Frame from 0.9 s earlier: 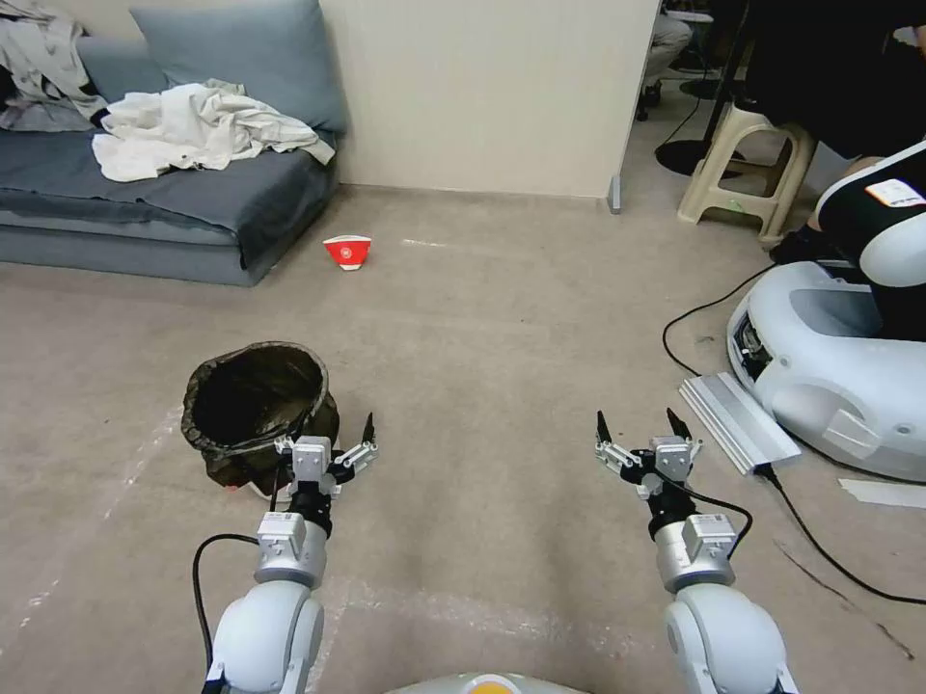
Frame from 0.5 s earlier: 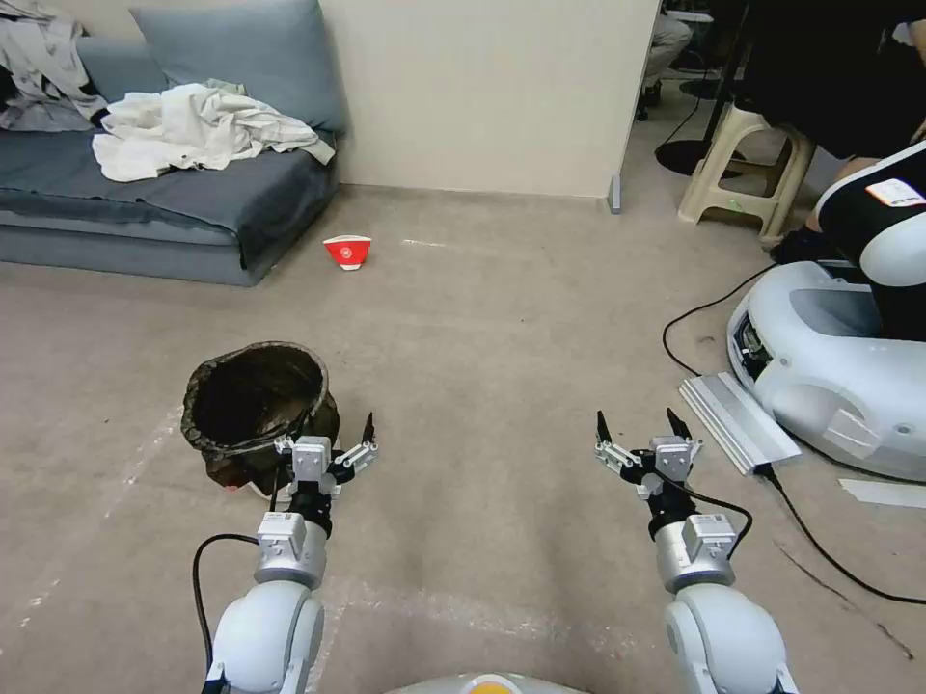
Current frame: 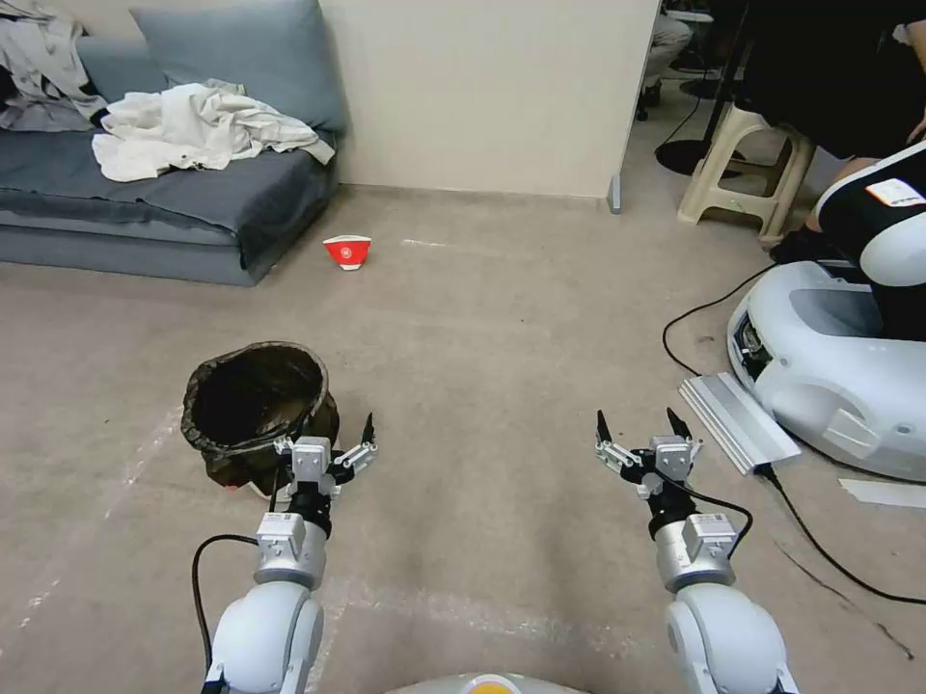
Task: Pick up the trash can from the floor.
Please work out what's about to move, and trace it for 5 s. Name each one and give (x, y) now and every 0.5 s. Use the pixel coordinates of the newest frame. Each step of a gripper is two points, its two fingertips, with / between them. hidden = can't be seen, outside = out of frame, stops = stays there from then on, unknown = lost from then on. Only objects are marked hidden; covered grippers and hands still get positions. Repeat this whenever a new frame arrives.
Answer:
trash can with black liner: (263, 419) (263, 419) (263, 419) (270, 416) (306, 405) (342, 393) (342, 393) (342, 393) (342, 393) (339, 405) (332, 435)
robot's left gripper: (306, 410)/(372, 413) (229, 371)/(317, 370) (169, 376)/(272, 373) (182, 383)/(281, 381) (181, 383)/(281, 380) (181, 382)/(280, 378) (181, 382)/(280, 378) (180, 382)/(280, 378) (177, 381)/(278, 375) stops
robot's right gripper: (669, 404)/(600, 406) (686, 352)/(607, 346) (684, 354)/(606, 350) (688, 357)/(609, 355) (687, 356)/(609, 354) (687, 356)/(609, 353) (687, 356)/(609, 353) (687, 356)/(609, 353) (682, 359)/(605, 357) stops

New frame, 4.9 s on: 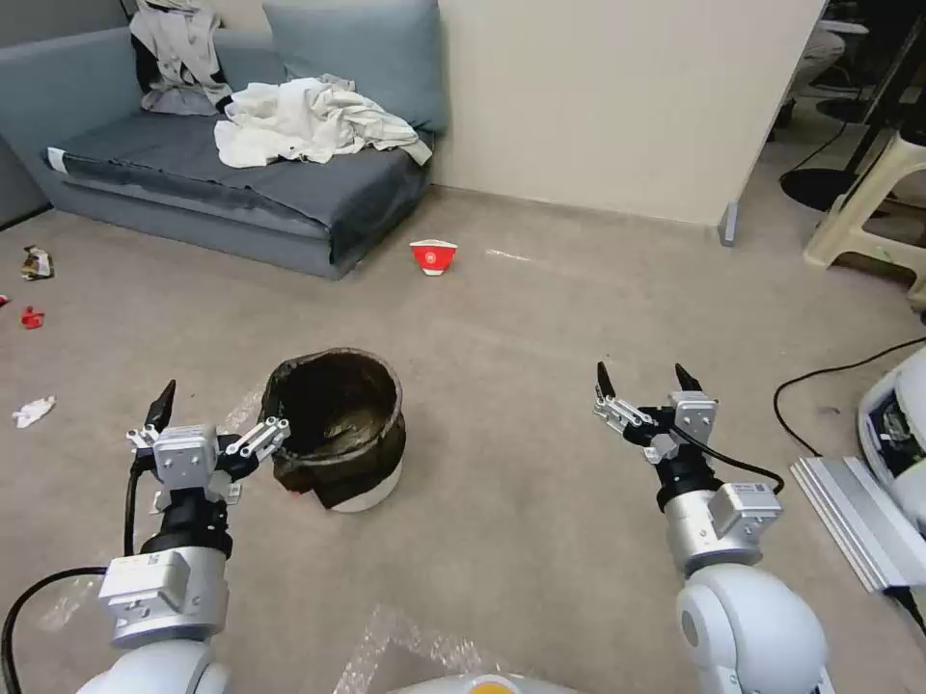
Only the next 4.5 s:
trash can with black liner: (334, 428) (326, 461) (325, 464) (324, 466) (324, 466) (324, 466) (329, 462) (340, 458) (357, 451) (369, 435)
robot's left gripper: (174, 383)/(275, 377) (182, 386)/(278, 380) (211, 412)/(288, 402) (214, 437)/(282, 426) (226, 446)/(290, 434) (238, 450)/(278, 442) (256, 446)/(262, 444) (275, 428)/(279, 428) (292, 414)/(297, 414) (302, 397)/(306, 397)
robot's right gripper: (679, 360)/(603, 358) (676, 360)/(600, 358) (670, 362)/(598, 358) (666, 367)/(595, 363) (663, 370)/(593, 365) (660, 371)/(590, 366) (652, 369)/(583, 366) stops

